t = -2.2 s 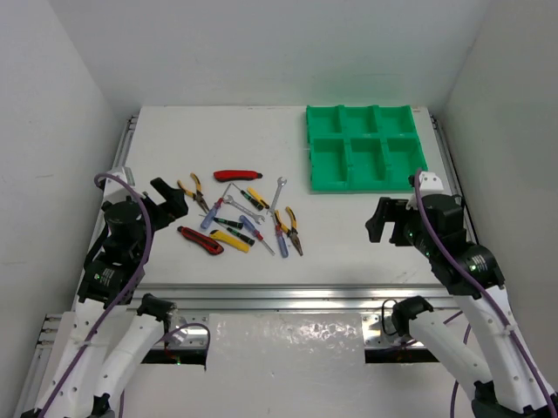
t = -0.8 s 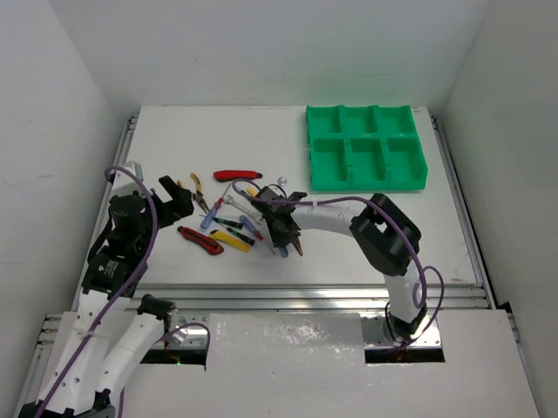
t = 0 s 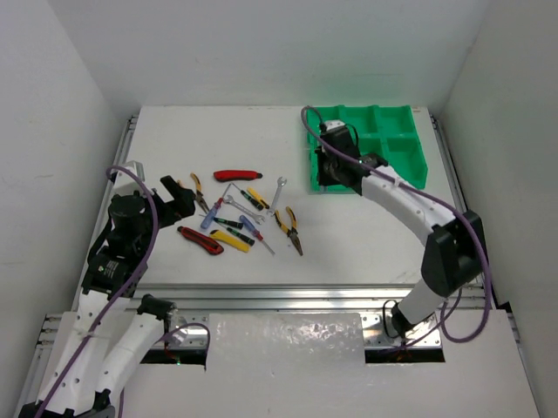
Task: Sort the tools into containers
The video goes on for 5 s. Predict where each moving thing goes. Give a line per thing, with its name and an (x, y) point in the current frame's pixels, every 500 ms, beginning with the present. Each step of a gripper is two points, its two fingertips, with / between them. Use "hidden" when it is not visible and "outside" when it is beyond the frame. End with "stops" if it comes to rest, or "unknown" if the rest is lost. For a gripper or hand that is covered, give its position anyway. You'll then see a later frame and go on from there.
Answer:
blue and red screwdriver: (255, 233) (255, 233) (255, 233) (257, 231) (265, 227) (294, 191) (323, 152) (318, 165) hidden hidden hidden
blue and red screwdriver: (214, 208) (214, 208) (214, 208) (214, 208) (214, 208) (214, 208) (214, 208) (214, 208) (213, 208) (230, 201) (267, 187)
robot's left gripper: (161, 202)/(191, 191) (162, 201)/(193, 191) (162, 201)/(192, 191) (157, 201)/(187, 189) (157, 201)/(188, 190) (157, 201)/(187, 189) (164, 203)/(194, 192) (185, 208)/(214, 200) (206, 222)/(215, 221) (218, 214)/(222, 213) (269, 206)/(272, 205)
robot's right gripper: (318, 178)/(321, 178) (321, 159)/(332, 158) (288, 191)/(300, 186) (256, 236)/(264, 230) (257, 232)/(260, 230) (306, 168)/(310, 167) (318, 158)/(342, 155) (318, 161)/(345, 158) (305, 206)/(329, 200) (294, 208)/(314, 204) (274, 188)/(292, 195)

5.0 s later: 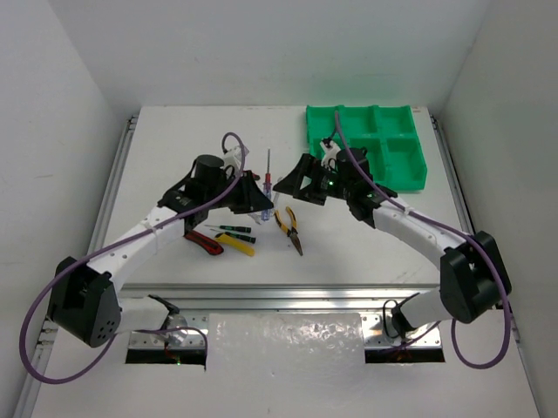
blue and red screwdriver: (267, 187) (293, 177) (316, 165) (332, 160) (337, 159) stops
yellow-handled pliers: (289, 229) (289, 229) (289, 229) (289, 229) (289, 229) (289, 229) (290, 229) (292, 230) (297, 227) (339, 161) (362, 146)
robot's left gripper: (270, 206)/(272, 205) (274, 207)/(293, 205) (208, 199)/(240, 198) (201, 209)/(233, 209) (169, 205)/(203, 197) (166, 203)/(199, 194) (172, 205)/(206, 198) (175, 204)/(208, 198) stops
robot's right gripper: (274, 188)/(292, 195) (272, 190)/(275, 191) (320, 134)/(325, 136) (316, 148)/(343, 151) (311, 161)/(336, 160) (281, 228)/(303, 218) (286, 238)/(302, 231) (288, 233)/(295, 230) (295, 234)/(302, 231) (338, 159)/(346, 158) (364, 150)/(371, 150)

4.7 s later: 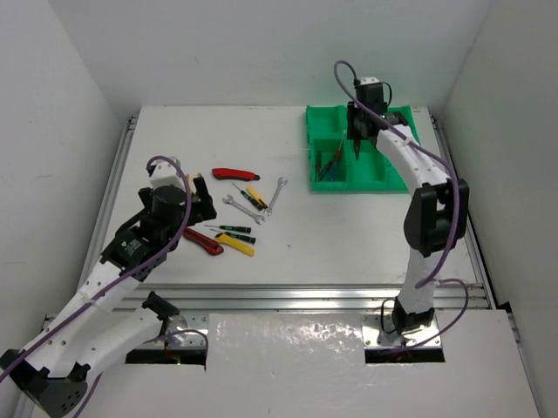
yellow-handled pliers: (357, 133) (365, 154) stops
yellow-handled pliers: (194, 192) (194, 192) (194, 192) (194, 192) (194, 192) (194, 191) (208, 188) (214, 184) (218, 185) (229, 188) (247, 192)
robot's left gripper: (176, 204)/(209, 198) (180, 205)/(213, 200) (178, 203)/(210, 194) (168, 194)/(190, 181) (186, 203)/(204, 197) (194, 202)/(199, 200) (207, 205)/(211, 204) (214, 195)/(218, 195) (215, 198)/(219, 197) (226, 197)/(230, 196) (236, 203)/(240, 202)
robot's right gripper: (352, 133)/(360, 133) (363, 155)/(370, 154) (358, 139)/(377, 140) (323, 199)/(350, 196) (320, 212)/(344, 209) (318, 213)/(342, 211) (308, 216)/(329, 214) (293, 208)/(310, 211) (277, 203)/(292, 213) (234, 183)/(247, 199) (226, 191)/(227, 193)

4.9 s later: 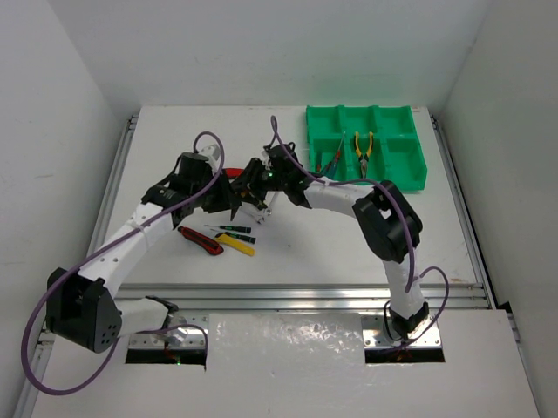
yellow-handled pliers: (238, 194) (278, 183) (330, 156) (359, 142) (361, 145) (369, 153) (372, 157) stops
small black and green screwdriver: (231, 228) (231, 228) (231, 228) (231, 228) (231, 228) (231, 228) (231, 228) (231, 228) (231, 228) hidden (240, 212)
robot's left gripper: (236, 204)/(240, 203) (216, 199)/(243, 194) (192, 207)/(222, 204) (193, 211)/(223, 208) (197, 209)/(227, 208) (199, 209)/(229, 208) (185, 210)/(217, 205) (148, 212)/(179, 196) (148, 211)/(179, 195) (159, 208)/(191, 196) (162, 207)/(194, 196)
robot's right gripper: (225, 191)/(229, 196) (249, 191)/(250, 192) (349, 146)/(351, 146) (375, 142)/(378, 141) (376, 138)/(379, 138) (370, 135)/(384, 133) (353, 129)/(384, 129) (276, 211)/(299, 198) (239, 234)/(246, 225) (248, 238)/(252, 233) (261, 237)/(263, 235)

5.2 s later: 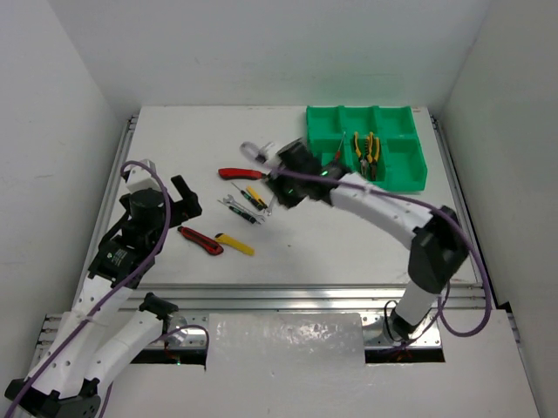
small black and green screwdriver: hidden (395, 160) (399, 169) stops
small black and green screwdriver: (240, 212) (240, 212) (240, 212) (240, 212) (240, 212) hidden hidden hidden (391, 169) stops
robot's right gripper: (281, 200)/(284, 198) (393, 168)/(396, 168) (394, 170)/(410, 171) (286, 182)/(303, 175) (248, 218)/(255, 212) (244, 222)/(248, 217) (249, 227)/(250, 226) (391, 160)/(394, 161) (388, 170)/(409, 173) (293, 173)/(306, 168) (255, 206)/(263, 201)

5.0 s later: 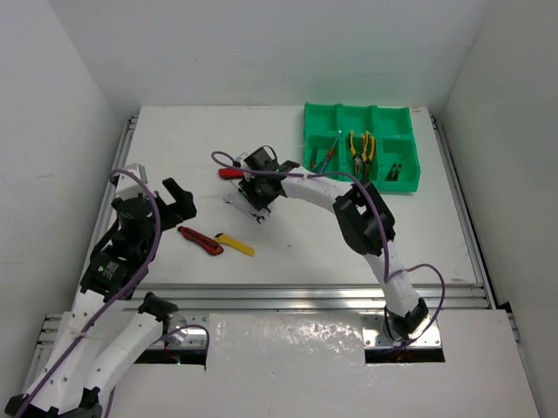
small black and green screwdriver: (249, 198) hidden hidden hidden (404, 163) hidden hidden (406, 172) (406, 172) (406, 172) hidden
small yellow utility knife: hidden (257, 197) (257, 197) (257, 197) (257, 197) (257, 197) (258, 195) (258, 194) (261, 198) (276, 158) (323, 120)
robot's right gripper: (255, 206)/(263, 201) (246, 201)/(252, 196) (248, 204)/(249, 203) (373, 149)/(375, 149) (392, 158)/(408, 164) (326, 159)/(345, 159) (248, 208)/(262, 198) (256, 196)/(263, 192) (258, 196)/(259, 196) (278, 156)/(280, 156) (324, 120)/(325, 120)

